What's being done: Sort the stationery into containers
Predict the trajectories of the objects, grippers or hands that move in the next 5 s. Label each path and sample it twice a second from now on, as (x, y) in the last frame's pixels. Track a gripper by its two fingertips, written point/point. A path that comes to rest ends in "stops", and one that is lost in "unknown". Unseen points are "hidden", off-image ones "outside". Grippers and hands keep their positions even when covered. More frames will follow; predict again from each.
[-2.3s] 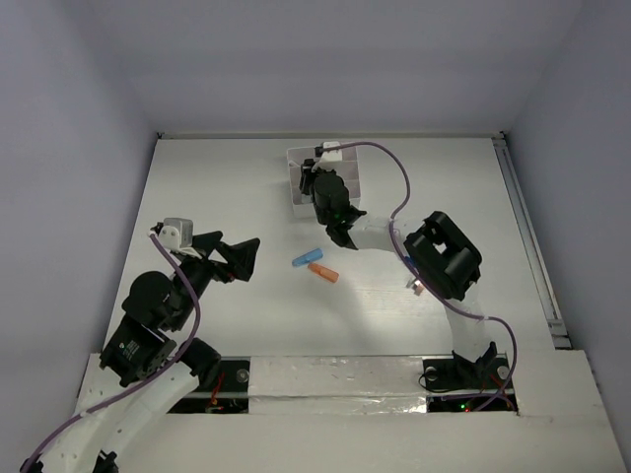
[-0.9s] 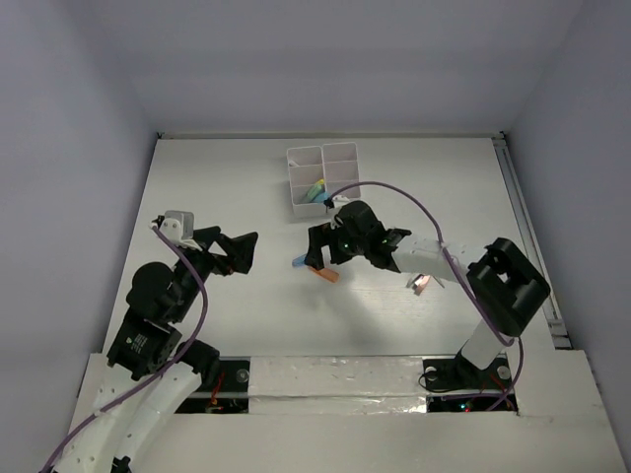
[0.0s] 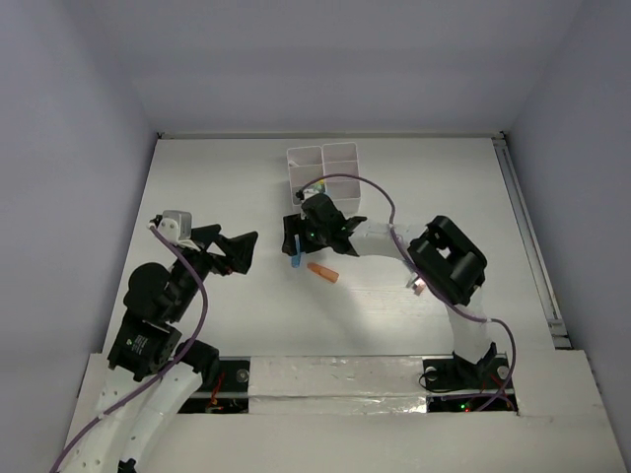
blue highlighter: (297, 252) (287, 253) (288, 227) (334, 149) hidden hidden hidden hidden hidden hidden hidden
orange highlighter: (323, 272) (323, 272) (323, 272) (323, 272) (323, 272) (323, 272) (323, 272) (323, 272) (323, 272) (323, 273) (329, 214)
robot's right gripper: (283, 251)/(302, 246) (280, 247)/(286, 244) (281, 216)/(288, 214) (327, 135)/(334, 135) (334, 126)/(341, 125) (337, 139)/(344, 138) (330, 134)/(347, 129) (306, 236)/(319, 221) (311, 274)/(325, 257) (313, 269)/(315, 267) (315, 215)/(319, 212)

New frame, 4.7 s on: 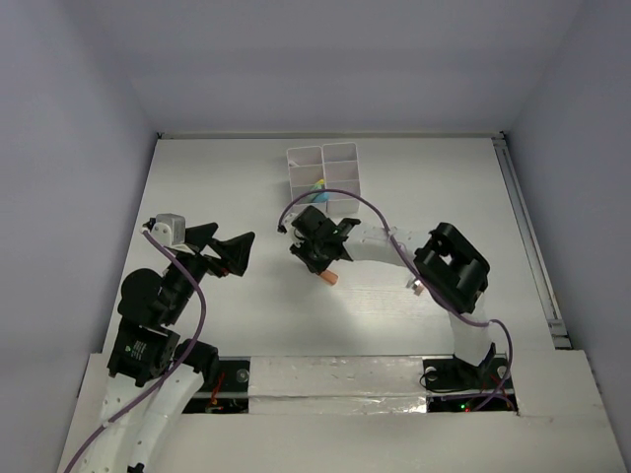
orange highlighter: (323, 273) (333, 174) (336, 148) (336, 137) hidden hidden hidden hidden hidden hidden hidden
robot's right gripper: (312, 268)/(316, 264) (324, 162)/(330, 160) (332, 135)/(338, 134) (334, 125)/(339, 124) (332, 137)/(344, 135) (348, 136)/(364, 134) (378, 214)/(401, 212) (398, 247)/(414, 246) (400, 257)/(416, 256) (397, 268)/(408, 267) (398, 264)/(403, 264)

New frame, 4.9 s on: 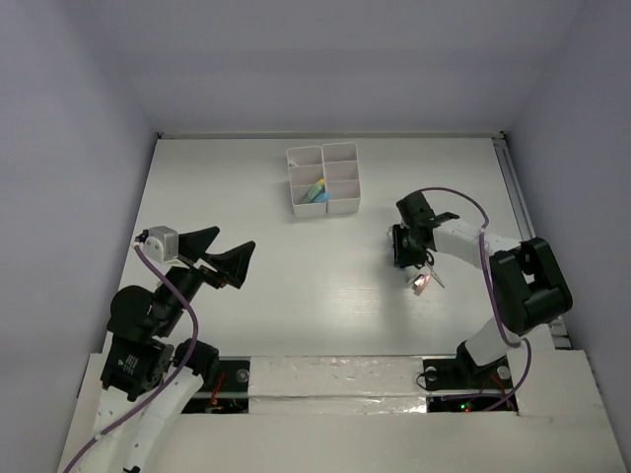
clear bottle with blue cap: (402, 250) (383, 223) (364, 195) (350, 190) (343, 189) (343, 184) (346, 184) (347, 181) (348, 184) (354, 258) (365, 296)
robot's right gripper: (396, 264)/(404, 265) (396, 259)/(402, 259) (364, 216)/(370, 215) (343, 201)/(349, 200) (344, 203)/(349, 202) (346, 195)/(351, 194) (348, 199)/(353, 198) (350, 194)/(355, 193) (350, 199)/(356, 198) (348, 196)/(357, 195) (362, 255)/(381, 251)

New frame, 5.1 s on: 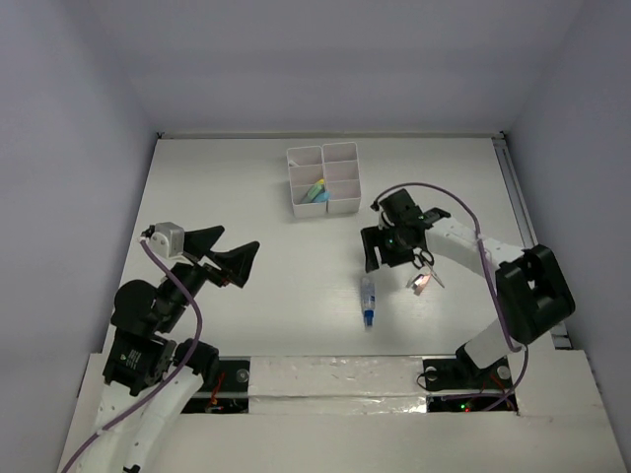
clear bottle with blue cap: (368, 302) (365, 294) (339, 256) (319, 225) (317, 231) (313, 241) (310, 254) (315, 268) (320, 272) (322, 276) (324, 275)
robot's left gripper: (224, 226)/(258, 240) (256, 240)/(283, 251) (288, 260)/(307, 267) (300, 247)/(313, 249) (314, 245)/(317, 246) (306, 260)/(309, 261) (295, 270)/(299, 271) (300, 281)/(304, 282) (307, 282)/(310, 283) (309, 287)/(312, 289) (309, 282)/(312, 284)
robot's right gripper: (365, 271)/(387, 266) (355, 285)/(363, 283) (322, 214)/(328, 216) (314, 209)/(317, 212) (313, 211)/(315, 214) (312, 226)/(317, 232) (322, 250)/(334, 244) (329, 280)/(338, 252) (310, 295)/(320, 258) (310, 288)/(321, 255) (310, 285)/(314, 271)

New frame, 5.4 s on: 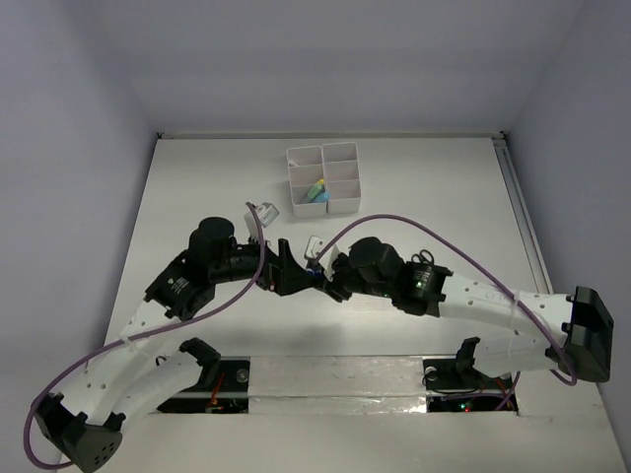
clear bottle with blue cap: (325, 274) (336, 220) (347, 166) (346, 155) (344, 160) (344, 161) (344, 162) (342, 165) (341, 168) stops
robot's left gripper: (295, 271)/(316, 282) (271, 259)/(299, 271) (236, 234)/(271, 244) (240, 236)/(275, 247) (239, 234)/(274, 245) (239, 234)/(274, 245) (239, 234)/(274, 244) (238, 232)/(273, 242) (234, 228)/(270, 236) stops
robot's right gripper: (311, 283)/(316, 270) (324, 235)/(333, 226) (341, 159)/(352, 156) (337, 144)/(347, 143) (336, 148)/(346, 148) (336, 150)/(346, 149) (335, 150)/(345, 149) (333, 153)/(342, 152) (331, 158)/(340, 157) stops

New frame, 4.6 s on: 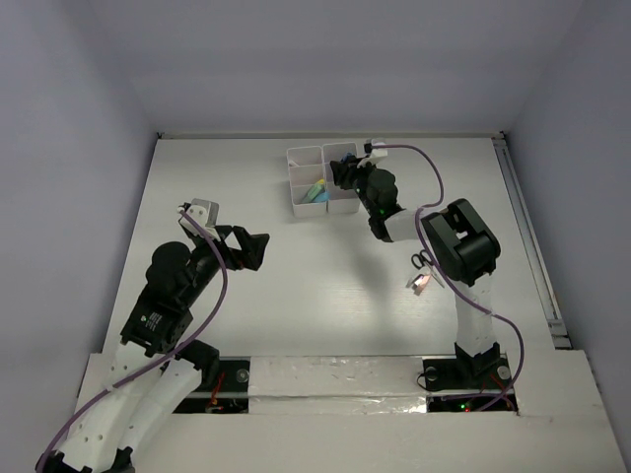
robot's left gripper: (232, 226)/(268, 234) (232, 226)/(268, 234) (232, 226)/(268, 234) (233, 226)/(268, 234) (237, 225)/(272, 232) (278, 234)/(309, 242) (348, 257)/(358, 262) (390, 260)/(401, 267) (411, 250)/(422, 259) (406, 262)/(415, 271) (407, 268)/(416, 277)
robot's right gripper: (330, 162)/(339, 160) (329, 162)/(338, 161) (323, 162)/(342, 158) (328, 148)/(343, 145) (347, 176)/(347, 176) (395, 195)/(395, 195) (427, 221)/(429, 221) (439, 222)/(441, 223) (449, 221)/(452, 221) (444, 220)/(449, 221) (441, 218)/(446, 218)

